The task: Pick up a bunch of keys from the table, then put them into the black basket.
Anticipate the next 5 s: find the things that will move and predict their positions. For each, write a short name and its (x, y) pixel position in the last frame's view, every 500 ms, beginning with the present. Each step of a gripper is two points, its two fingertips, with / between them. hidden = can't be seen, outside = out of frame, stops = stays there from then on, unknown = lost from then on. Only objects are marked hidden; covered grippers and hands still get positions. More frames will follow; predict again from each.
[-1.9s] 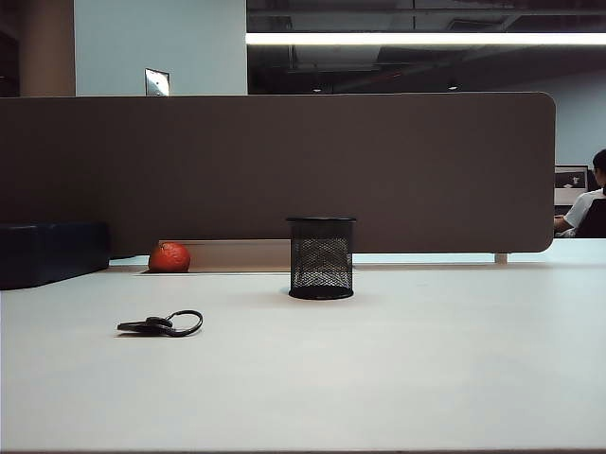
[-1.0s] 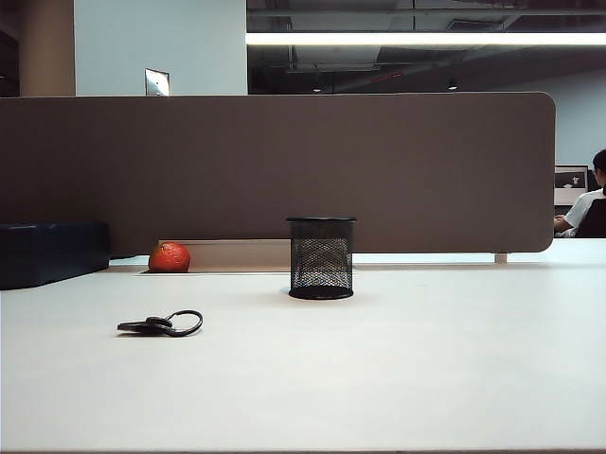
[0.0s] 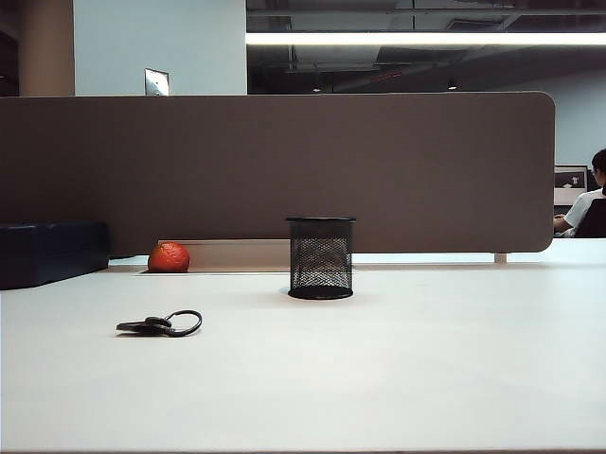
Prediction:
robot's left gripper: outside outside outside outside (136, 43)/outside (155, 195)/(179, 199) (167, 208)/(181, 226) (172, 258)/(179, 283) (187, 280)/(196, 310) (186, 298)/(196, 333) (194, 294)/(205, 329)

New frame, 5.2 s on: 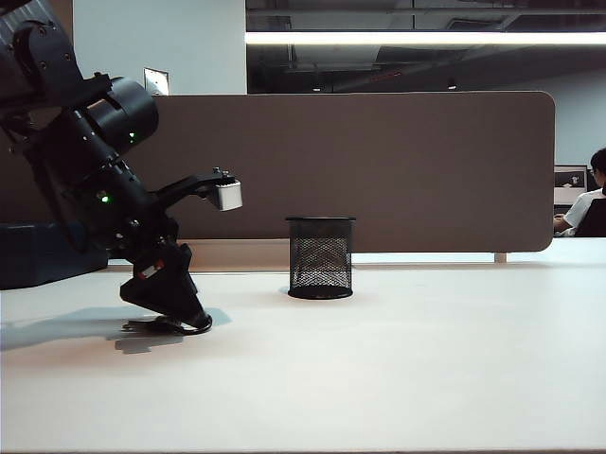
bunch of keys on a ring: (168, 324) (170, 320) (170, 317) (167, 300) (177, 266) (192, 177) (224, 100) (255, 111) (274, 135) (304, 163) (319, 203)
robot's left gripper: (198, 303)/(210, 338) (201, 327)/(202, 329) (201, 327)/(202, 329) (193, 297)/(194, 299) (194, 247)/(195, 249) (198, 160)/(200, 161) (225, 77)/(227, 78) (253, 92)/(256, 92) (272, 120)/(274, 119) (307, 151)/(309, 150) (322, 187)/(324, 186)

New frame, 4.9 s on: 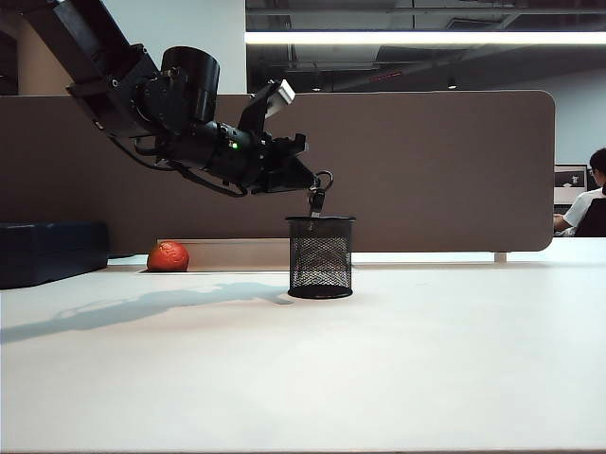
bunch of keys on a ring: (318, 199) (323, 223) (321, 285) stops
robot's left gripper: (321, 185)/(324, 184) (318, 192)/(322, 191) (314, 193)/(329, 189) (307, 157)/(313, 156) (253, 85)/(255, 85) outside outside outside outside outside outside

